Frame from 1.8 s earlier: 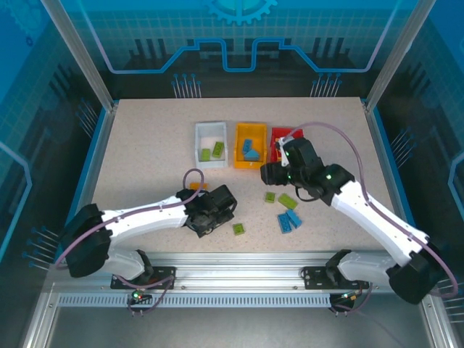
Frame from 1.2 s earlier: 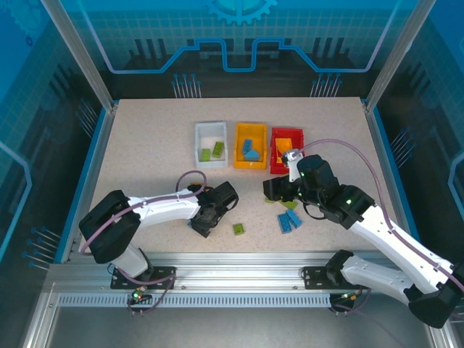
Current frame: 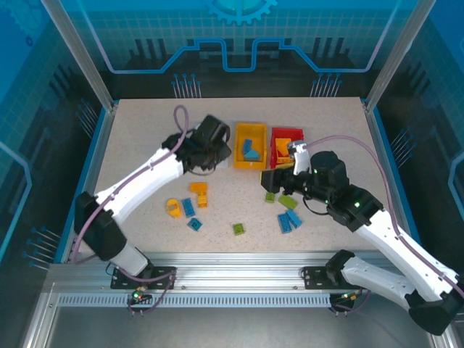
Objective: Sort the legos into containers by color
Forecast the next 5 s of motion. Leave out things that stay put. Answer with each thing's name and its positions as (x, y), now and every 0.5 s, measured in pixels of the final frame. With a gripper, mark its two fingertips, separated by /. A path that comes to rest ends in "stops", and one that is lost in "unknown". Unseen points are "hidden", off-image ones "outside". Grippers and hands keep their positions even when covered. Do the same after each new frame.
long orange brick: (198, 187) (198, 187) (198, 187) (198, 187) hidden hidden hidden hidden (284, 150) hidden hidden
robot's left gripper: (215, 159)/(224, 152) (205, 144)/(214, 141) (203, 147)/(217, 145) (165, 162)/(184, 153) (151, 188)/(169, 177) (155, 189)/(172, 178) (167, 189)/(183, 178) (225, 179)/(242, 175) (252, 182)/(270, 182) (205, 194)/(227, 192) (180, 212)/(196, 201)
robot's right gripper: (261, 172)/(276, 168) (254, 164)/(269, 162) (254, 167)/(269, 165) (203, 197)/(218, 185) (195, 195)/(208, 181) (195, 194)/(205, 182) (203, 187)/(208, 182) (275, 144)/(283, 144) (284, 147)/(296, 149) (275, 138)/(293, 139) (227, 196)/(241, 187)

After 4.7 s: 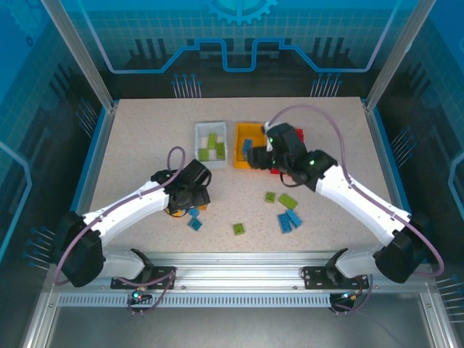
long blue brick: (190, 209) (190, 210) (191, 210) (190, 199) hidden (255, 144) stops
robot's left gripper: (180, 205)/(202, 199) (183, 211)/(196, 200) (185, 215)/(193, 205) (186, 199)/(190, 195) (233, 147)/(237, 145) (250, 143)/(257, 142) (236, 143)/(248, 140) (166, 177)/(187, 171) (136, 213)/(157, 204) (134, 215)/(155, 206) (188, 188)/(206, 181)
robot's right gripper: (252, 153)/(270, 150) (222, 200)/(235, 190) (221, 200)/(234, 190) (228, 197)/(242, 188) (259, 180)/(274, 177) (261, 179)/(277, 176) (250, 182)/(266, 180) (210, 196)/(227, 196) (196, 198)/(211, 200) (202, 201)/(206, 201) (256, 154)/(261, 155)

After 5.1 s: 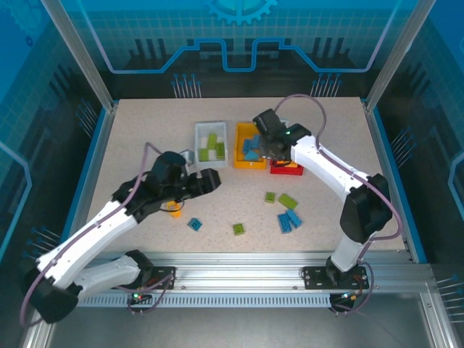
square green brick: (239, 229) (239, 229) (239, 229) (239, 229) hidden hidden hidden hidden (212, 154) stops
robot's left gripper: (200, 186)/(218, 179) (239, 178)/(258, 174) (237, 178)/(256, 175) (216, 197)/(236, 192) (225, 234)/(247, 231) (233, 231)/(245, 230) (230, 224)/(239, 223) (211, 154)/(220, 151) (206, 149)/(218, 147) (185, 142)/(202, 135) (129, 198)/(147, 187)
robot's right gripper: (268, 150)/(273, 151) (289, 142)/(295, 142) (287, 139)/(300, 139) (273, 134)/(290, 133) (270, 196)/(285, 186) (270, 198)/(285, 189) (270, 197)/(284, 189) (257, 187)/(271, 180) (246, 186)/(261, 180) (218, 207)/(235, 197) (170, 221)/(189, 210)

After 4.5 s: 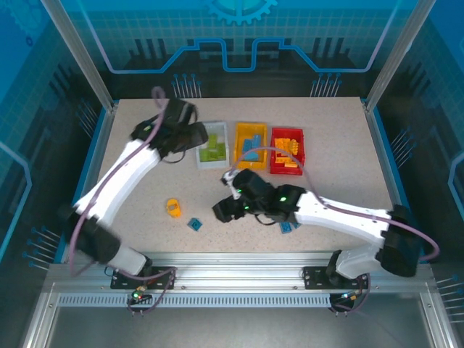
rounded orange brick: (173, 208) hidden hidden hidden hidden hidden (286, 154) stops
robot's left gripper: (184, 142)/(201, 135) (129, 199)/(147, 188) (116, 216)/(134, 204) (131, 215)/(147, 204) (205, 188)/(222, 184) (240, 186)/(258, 184) (253, 192)/(273, 192) (259, 200)/(279, 205) (262, 199)/(273, 203) (251, 188)/(259, 190) (211, 148)/(219, 147)
robot's right gripper: (217, 208)/(234, 197) (170, 221)/(189, 210) (167, 214)/(182, 206) (181, 207)/(189, 203) (270, 151)/(279, 152) (284, 152)/(295, 154) (284, 139)/(301, 142) (304, 159)/(323, 162) (302, 169)/(321, 173) (297, 172)/(314, 174) (259, 181)/(276, 176)

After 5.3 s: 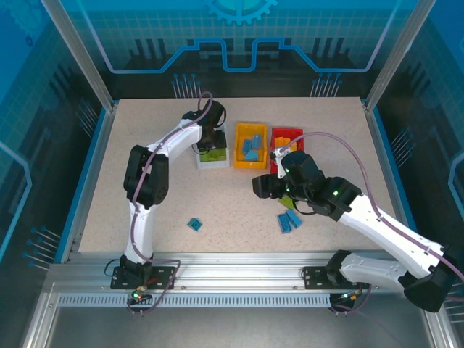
square blue brick: (194, 224) (194, 224) (194, 224) (194, 224) hidden hidden hidden (249, 143) stops
robot's left gripper: (208, 148)/(220, 146) (207, 140)/(224, 137) (210, 153)/(230, 152) (182, 201)/(201, 196) (137, 215)/(155, 204) (136, 214)/(154, 203) (183, 194)/(202, 188) (218, 189)/(237, 185) (242, 196)/(263, 193) (270, 205)/(289, 196) (276, 208)/(291, 197)
robot's right gripper: (256, 181)/(273, 177) (265, 183)/(284, 181) (274, 190)/(293, 189) (246, 218)/(264, 210) (190, 231)/(204, 215) (193, 225)/(199, 220) (240, 164)/(247, 163) (244, 137)/(255, 136) (252, 132)/(268, 131) (304, 151)/(325, 152) (308, 163)/(328, 163)

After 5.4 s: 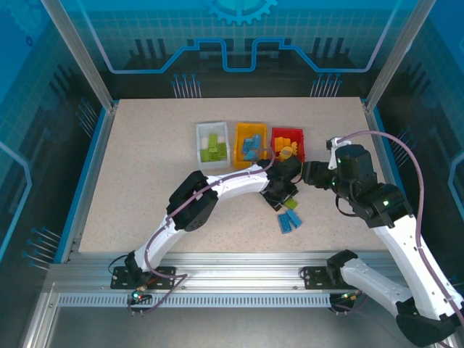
long green brick: (288, 201) (278, 201) (228, 154) (217, 139) (220, 139) stops
long blue brick: (294, 218) (294, 218) (294, 218) (294, 218) (294, 218) (294, 218) (294, 218) (295, 217) hidden hidden (243, 152)
robot's left gripper: (280, 207)/(290, 198) (274, 201)/(280, 196) (212, 149)/(218, 144) (206, 139)/(215, 135) (205, 139)/(220, 133) (239, 172)/(255, 170) (244, 187)/(260, 187) (244, 187)/(260, 186) (226, 188)/(244, 185) (213, 187)/(233, 183) (218, 194)/(238, 191)
robot's right gripper: (307, 165)/(328, 166) (303, 169)/(323, 169) (276, 176)/(291, 171) (270, 179)/(286, 175) (284, 194)/(302, 196) (294, 228)/(310, 229) (294, 228)/(308, 228) (289, 219)/(301, 219) (282, 195)/(287, 195) (243, 150)/(249, 150) (240, 140)/(253, 140)

